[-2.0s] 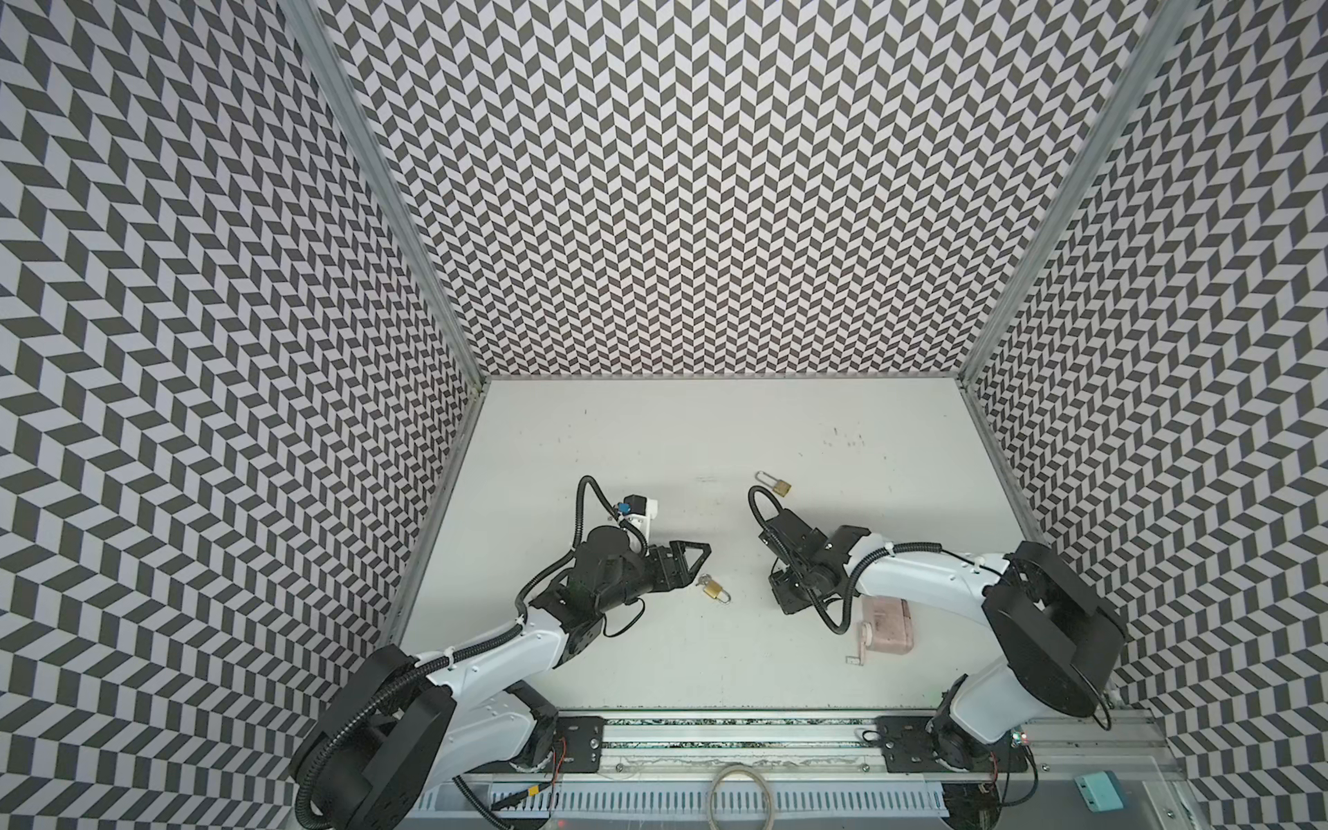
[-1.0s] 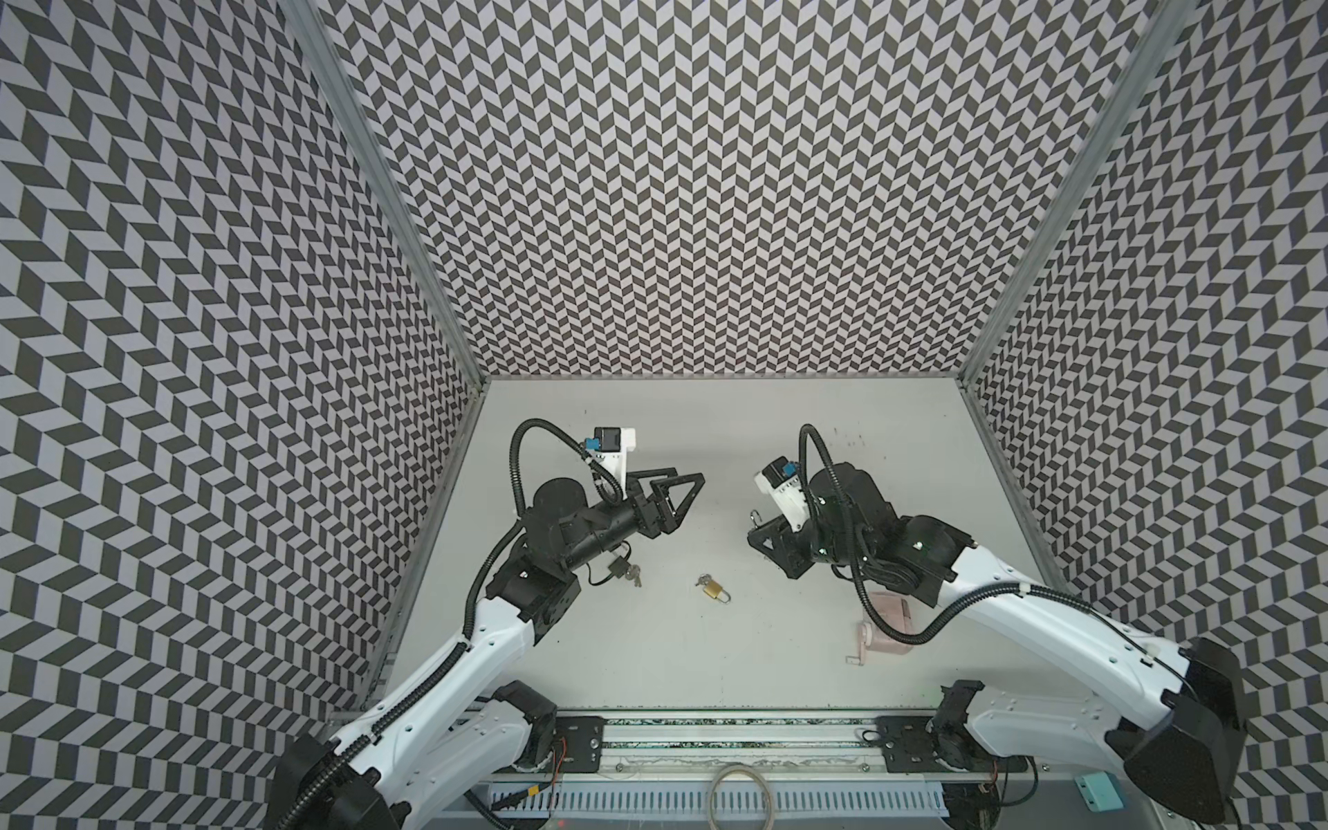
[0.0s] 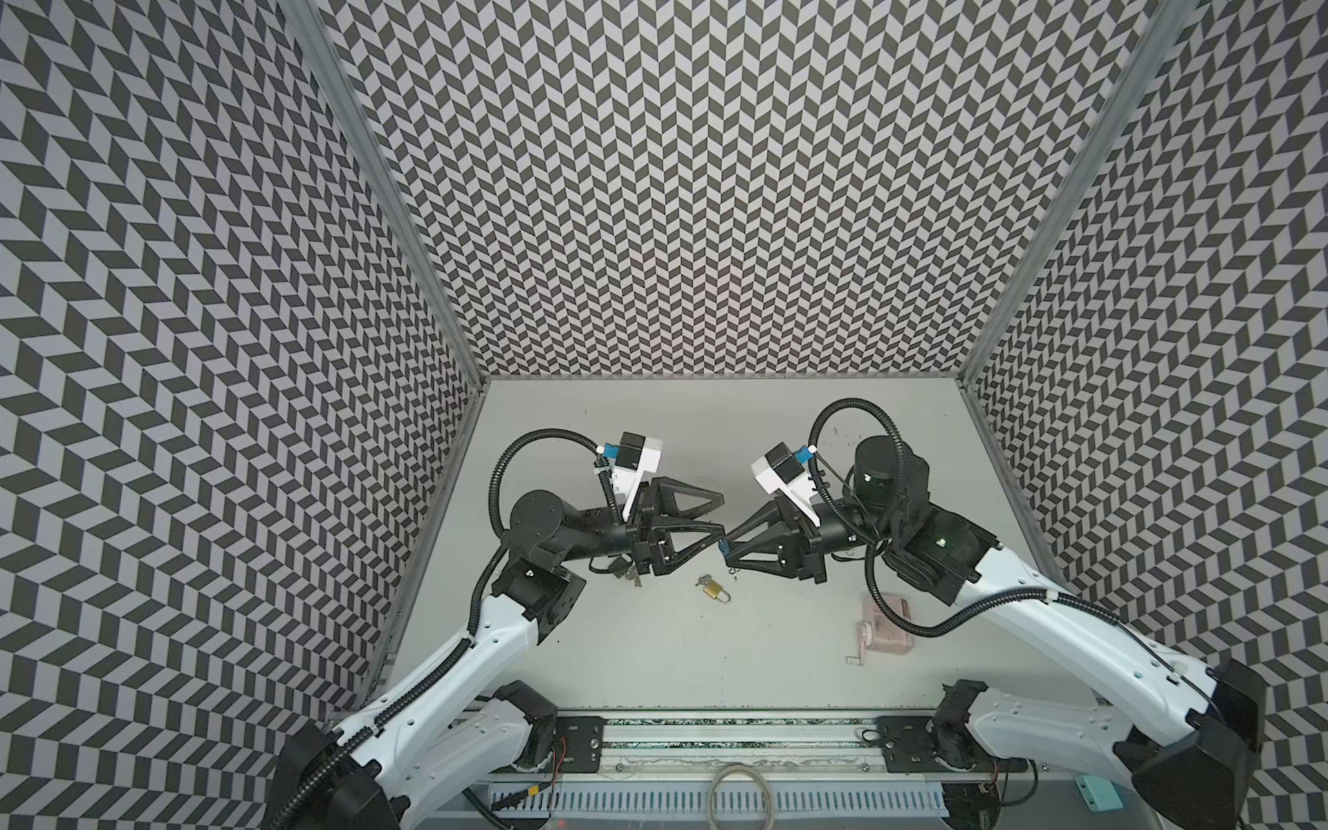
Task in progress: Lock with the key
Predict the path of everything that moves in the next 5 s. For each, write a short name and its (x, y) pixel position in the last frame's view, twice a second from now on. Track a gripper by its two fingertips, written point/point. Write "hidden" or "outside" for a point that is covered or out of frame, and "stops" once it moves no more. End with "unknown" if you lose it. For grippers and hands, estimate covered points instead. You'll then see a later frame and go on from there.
blue padlock with key: (724, 544) (730, 536) (733, 531) (732, 530) (731, 510) (729, 490) (729, 475) (730, 473) (730, 471) (729, 469) (735, 458)
left gripper: (724, 498)/(726, 529) (727, 505)/(728, 524) (728, 510)/(728, 521) (728, 511)/(728, 519) (725, 489)/(726, 497) (722, 467)/(724, 475) (721, 450)/(723, 459) (722, 450)/(724, 458) (722, 448)/(724, 456) (720, 447)/(722, 455) (710, 435)/(717, 448)
right gripper: (726, 539)/(726, 556) (730, 533)/(732, 551) (733, 530)/(735, 548) (735, 529)/(737, 547) (739, 504)/(738, 531) (744, 478)/(740, 516) (744, 459)/(736, 500) (734, 461)/(724, 488) (733, 462)/(722, 486) (733, 466)/(724, 481) (739, 455)/(731, 467)

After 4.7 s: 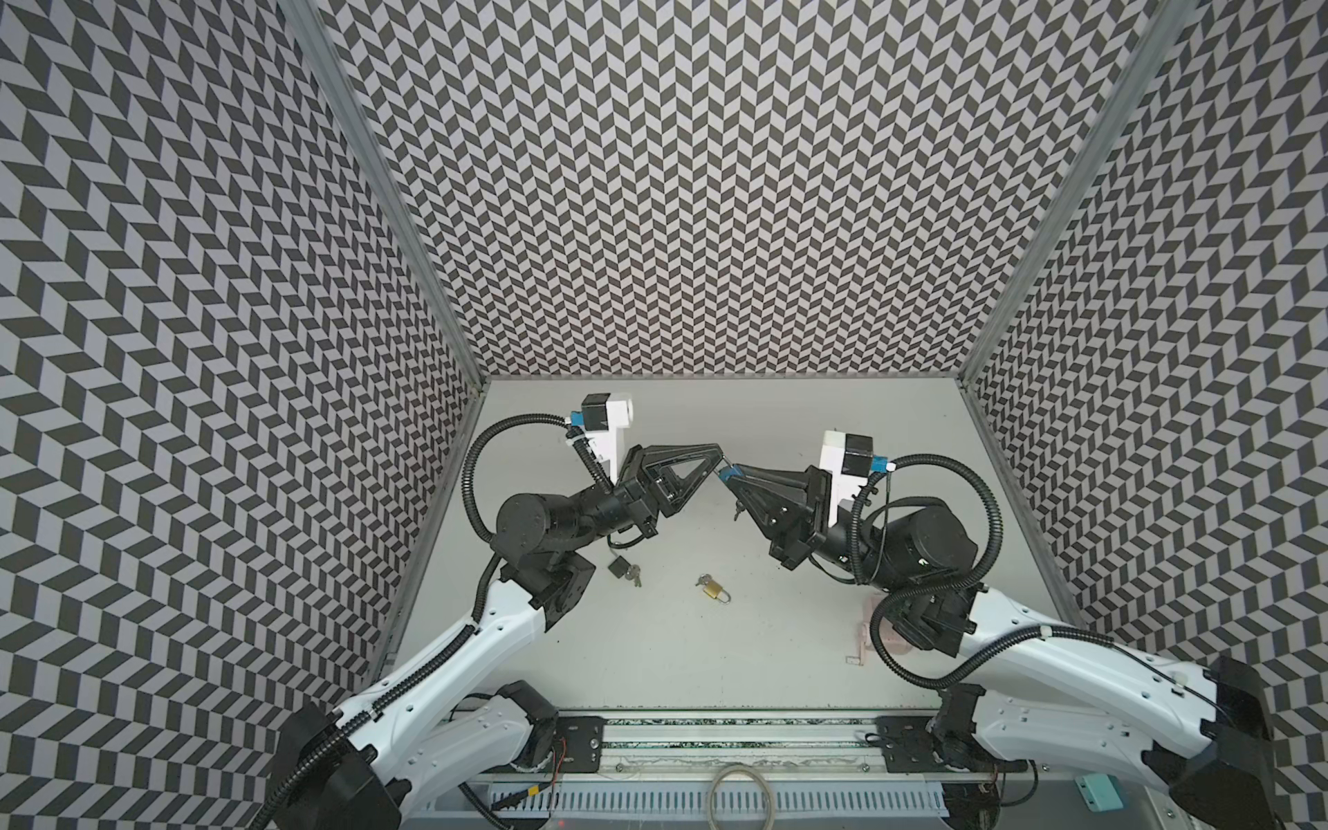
blue padlock with key: (728, 469) (738, 453) (747, 437) (747, 446) (737, 475) (738, 479) stops
left gripper: (720, 446)/(722, 454) (706, 429)/(715, 444) (691, 413)/(708, 434) (695, 417)/(712, 444) (719, 448)/(726, 470) (727, 463)/(729, 473) stops
right gripper: (733, 467)/(724, 479) (742, 449)/(734, 461) (752, 432)/(743, 443) (750, 439)/(744, 451) (738, 469)/(737, 481) (738, 473)/(738, 486) (743, 471)/(744, 492) stops

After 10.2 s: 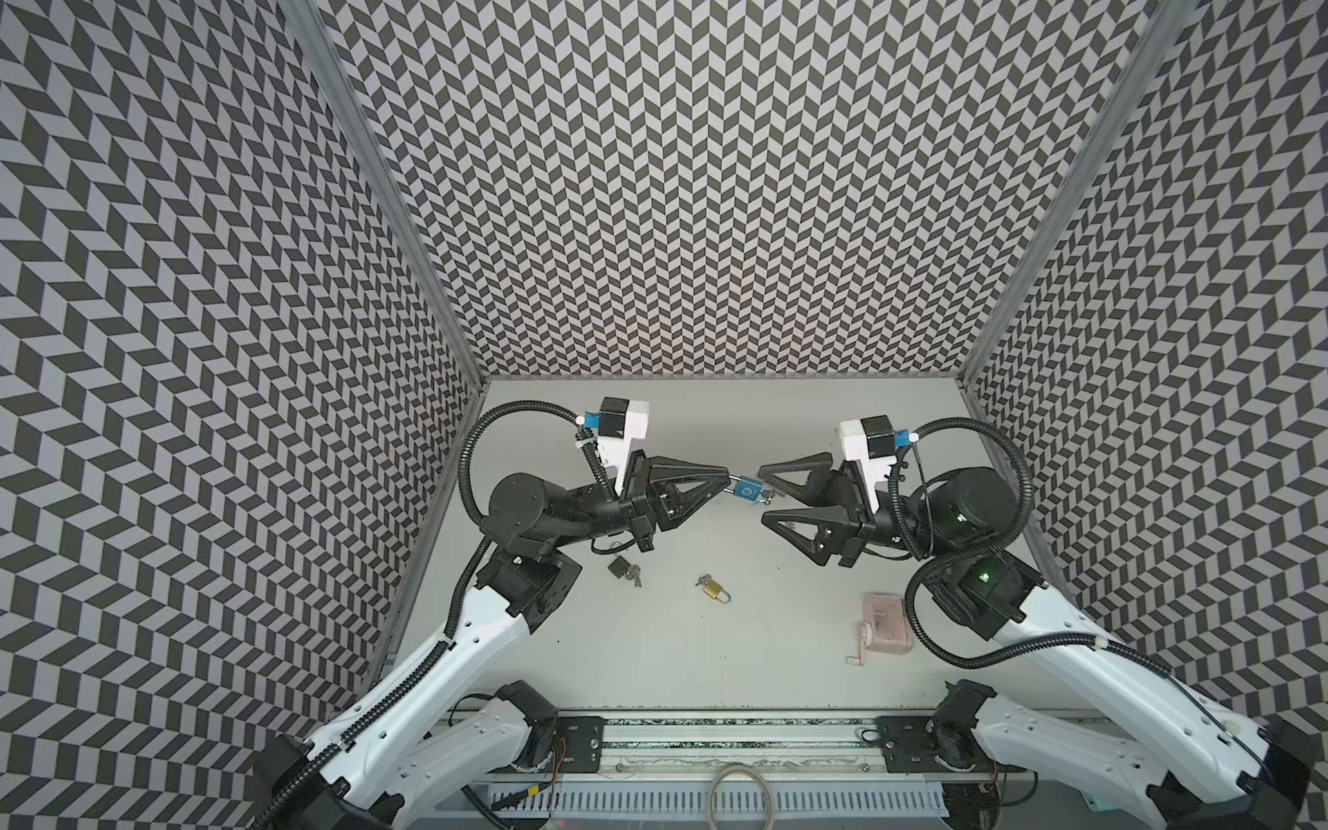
right gripper: (757, 471)/(761, 517) (747, 463)/(747, 496) (745, 467)/(745, 496) (745, 471)/(743, 488) (743, 464)/(741, 483) (744, 466)/(742, 484) (749, 471)/(747, 490) stops

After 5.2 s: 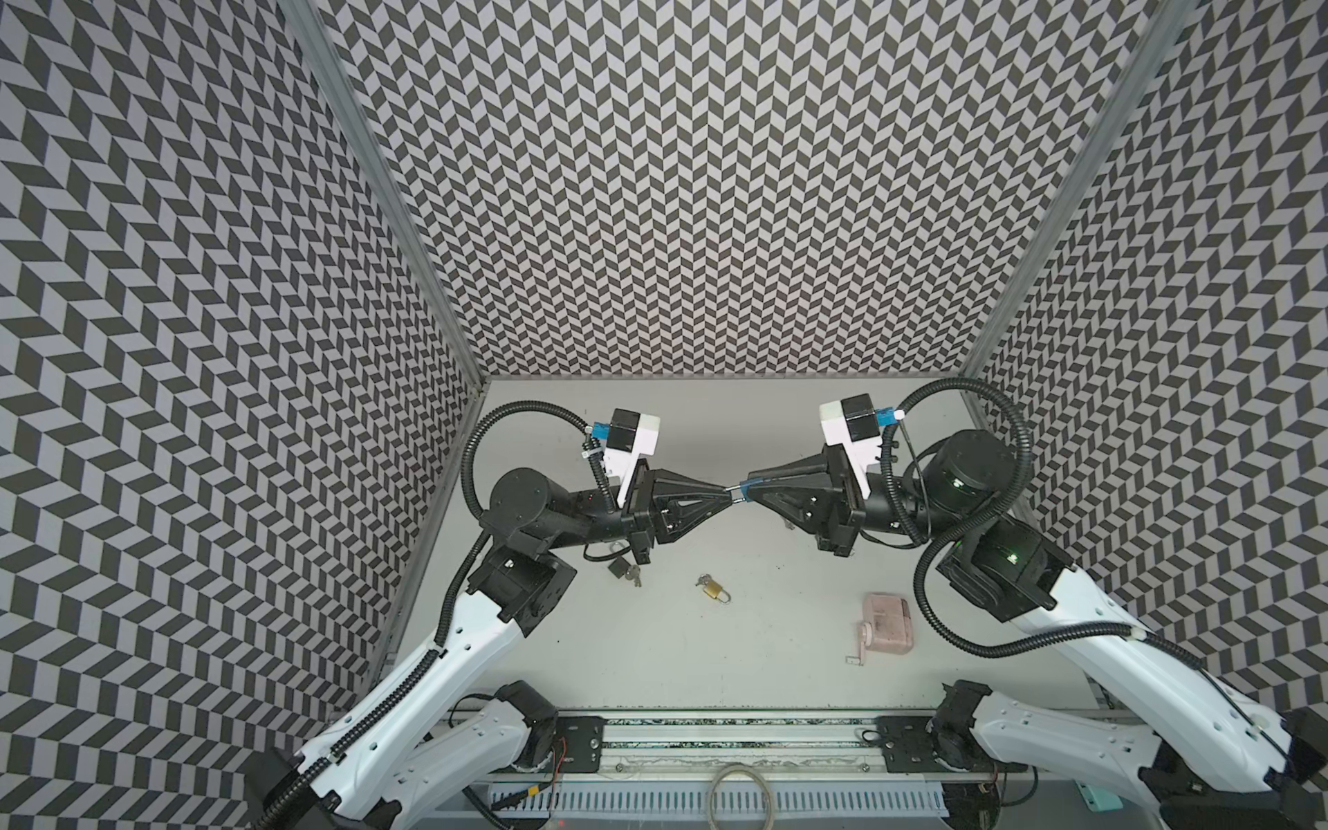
left gripper: (733, 490)/(735, 500) (736, 493)/(738, 502) (732, 492)/(733, 502) (729, 484)/(731, 503) (727, 471)/(732, 505) (730, 468)/(736, 506) (741, 480)/(744, 506) (745, 492)/(745, 502) (759, 488)/(761, 498) (739, 492)/(739, 502) (739, 486)/(740, 503)

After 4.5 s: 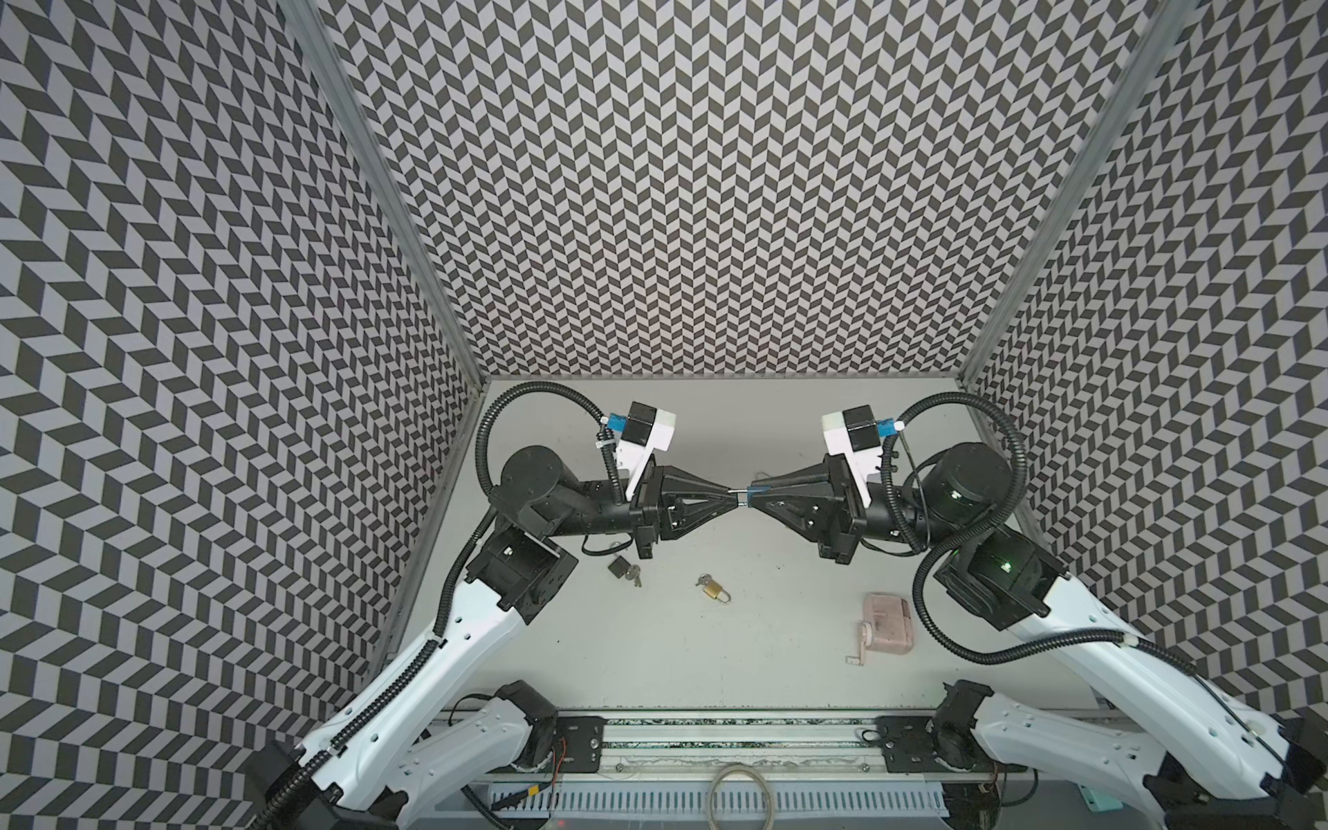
right gripper: (751, 483)/(749, 502) (754, 487)/(753, 505) (757, 490)/(757, 508) (763, 491)/(763, 509) (769, 492)/(769, 510) (772, 488)/(773, 514) (776, 481)/(778, 516) (775, 481)/(778, 514) (772, 479)/(776, 519) (776, 459)/(776, 533) (773, 480)/(775, 511)

